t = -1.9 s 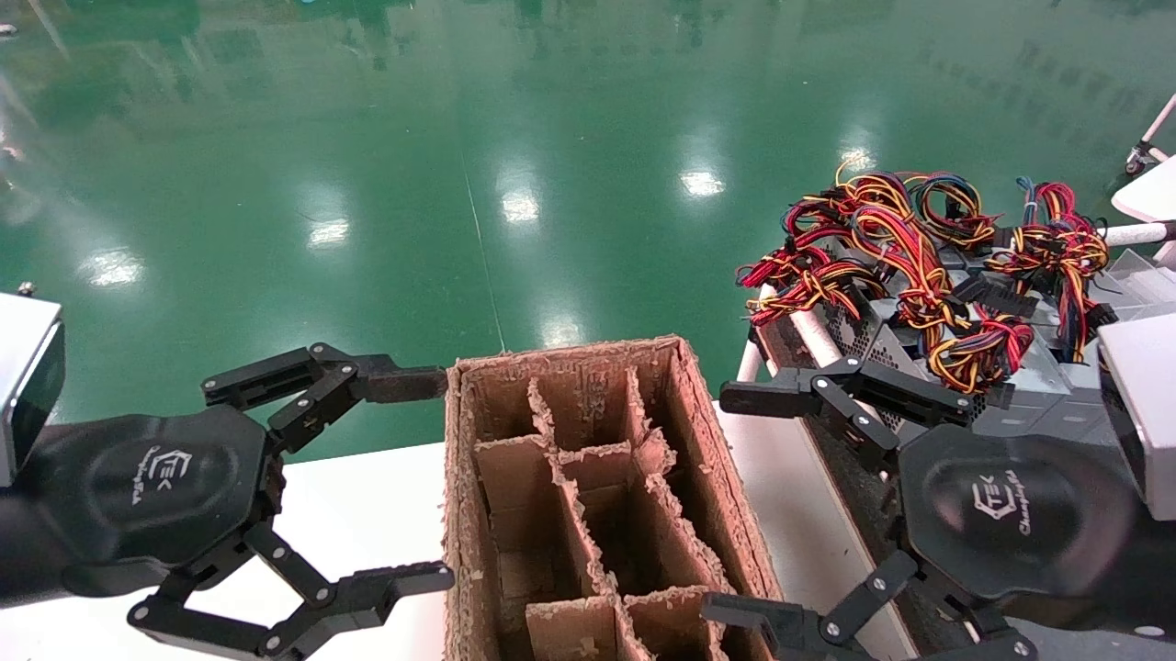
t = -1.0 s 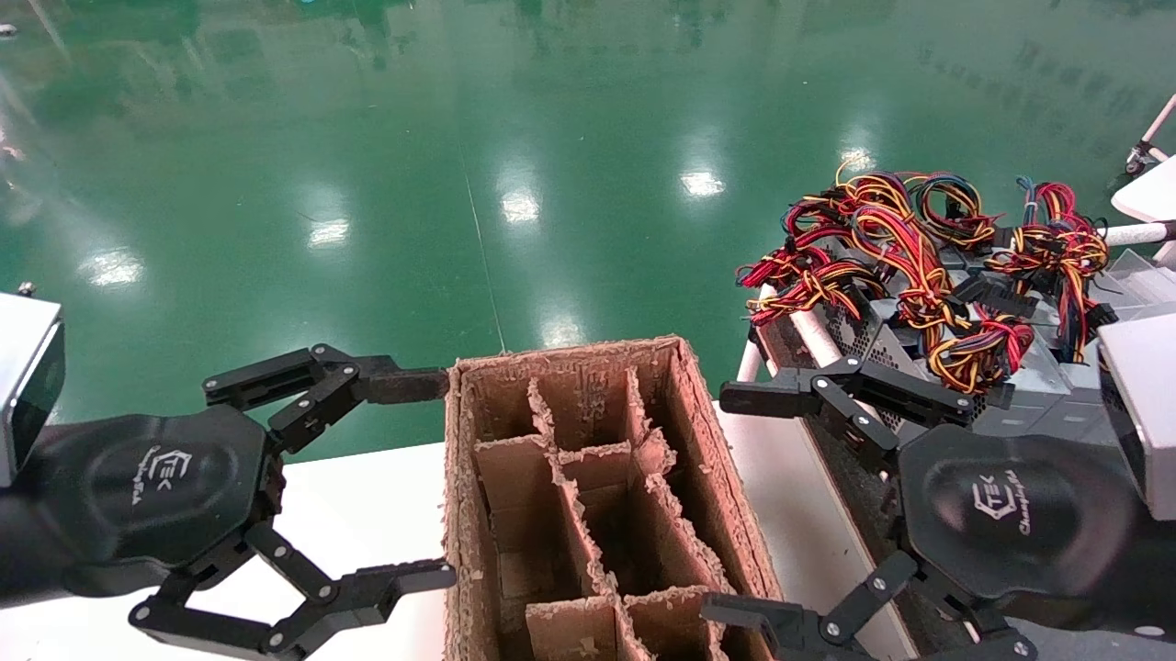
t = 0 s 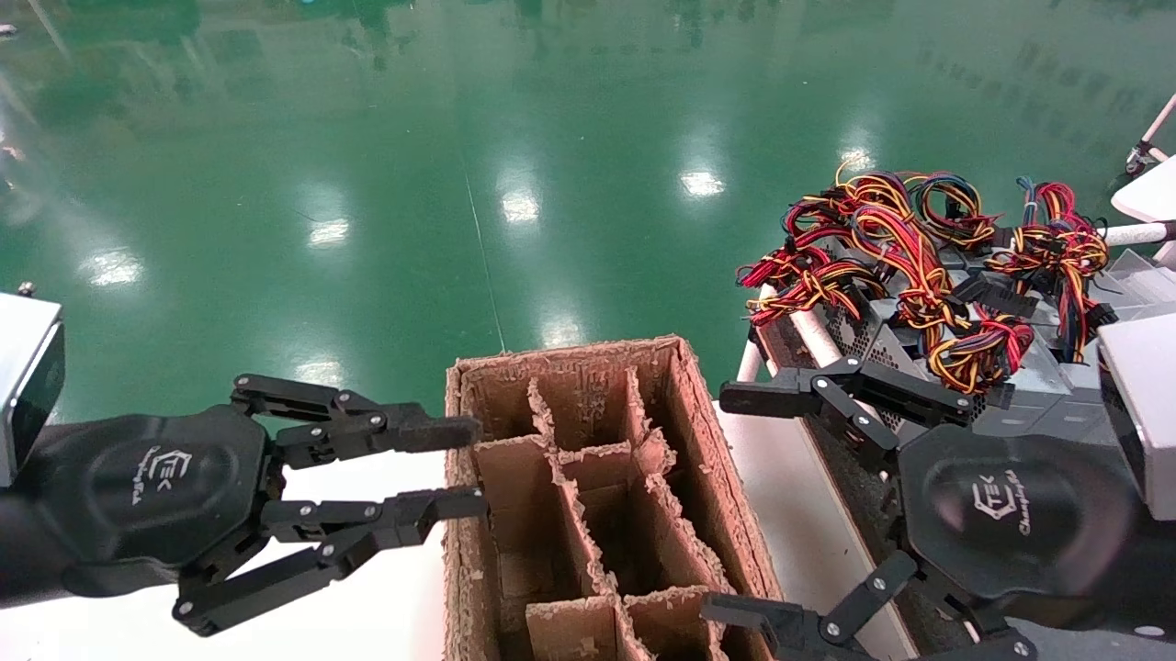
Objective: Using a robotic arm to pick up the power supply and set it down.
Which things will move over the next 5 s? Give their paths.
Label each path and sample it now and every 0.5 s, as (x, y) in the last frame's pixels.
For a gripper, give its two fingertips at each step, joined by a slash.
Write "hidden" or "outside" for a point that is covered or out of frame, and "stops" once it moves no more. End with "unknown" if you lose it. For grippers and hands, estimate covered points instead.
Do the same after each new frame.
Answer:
robot's left gripper: (477, 513)/(476, 424) (484, 478)/(483, 453) (484, 473)/(484, 458) (480, 499)/(480, 434) (462, 546)/(463, 399) (445, 575)/(449, 382) stops
robot's right gripper: (709, 603)/(719, 436) (709, 603)/(719, 436) (710, 600)/(720, 435) (711, 610)/(722, 459) (659, 656)/(672, 512) outside/(583, 599) outside outside outside outside outside

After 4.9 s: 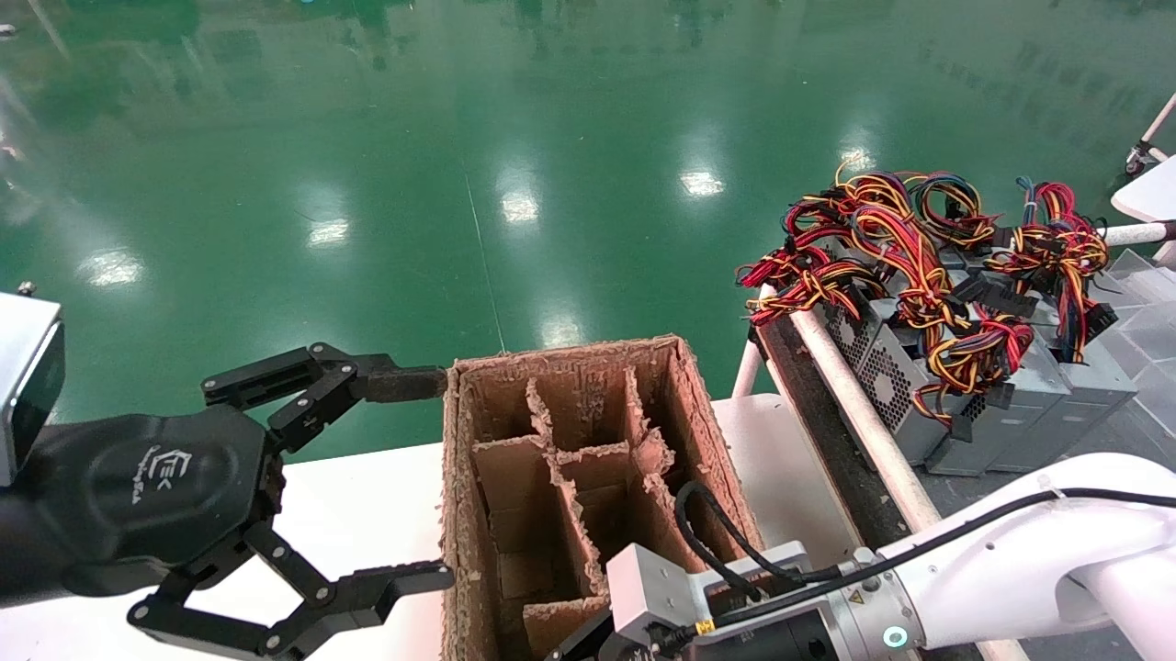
gray power supply with cables: hidden hidden hidden (540, 622) (566, 569) (652, 542) (734, 487) (816, 433) (939, 444) (1073, 470) (1080, 487)
robot's right gripper: outside outside outside/(497, 649) (498, 589)/(499, 570) (553, 469)/(555, 451) (619, 385)/(621, 368) (671, 291)/(674, 275) (838, 213)/(842, 196) (1040, 245)/(1046, 229) outside outside

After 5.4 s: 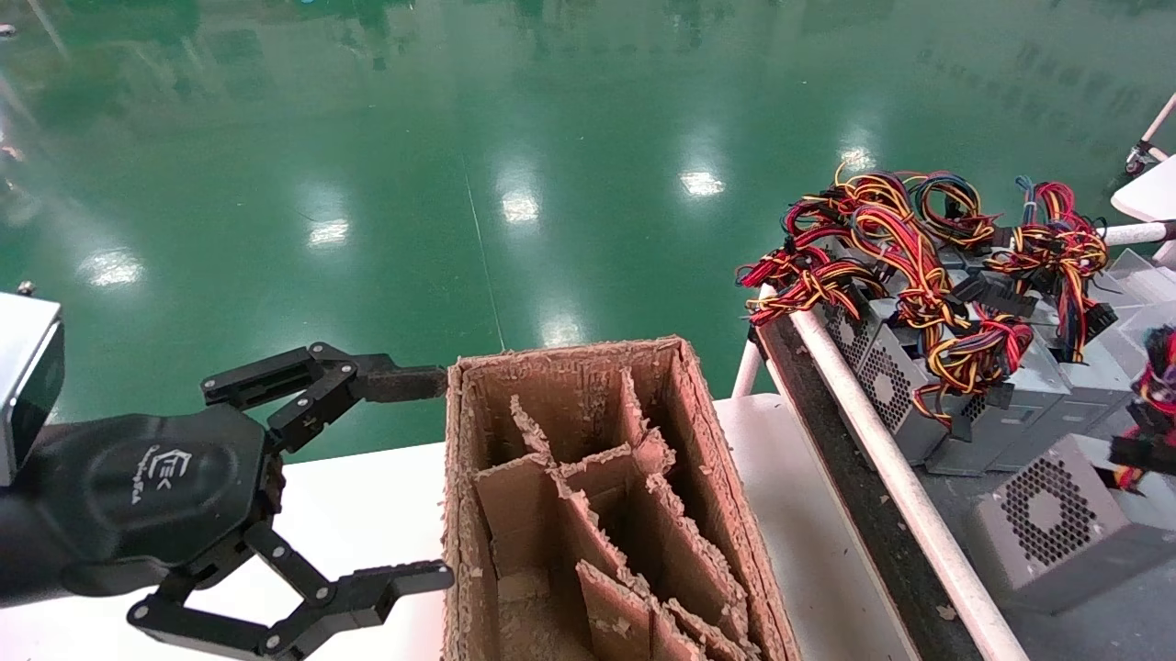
gray power supply with cables: (1086, 501) (1045, 485) (1028, 484) (1018, 486) (1009, 488) stops
robot's right gripper: outside (1123, 338)/(1129, 329) (1116, 337)/(1125, 323) (1113, 298)/(1140, 260) (1055, 329)/(1094, 258) (939, 384)/(966, 291) (842, 450)/(857, 337) (756, 538)/(767, 396) (704, 612)/(714, 441) (706, 607)/(716, 438) (709, 603)/(719, 436)

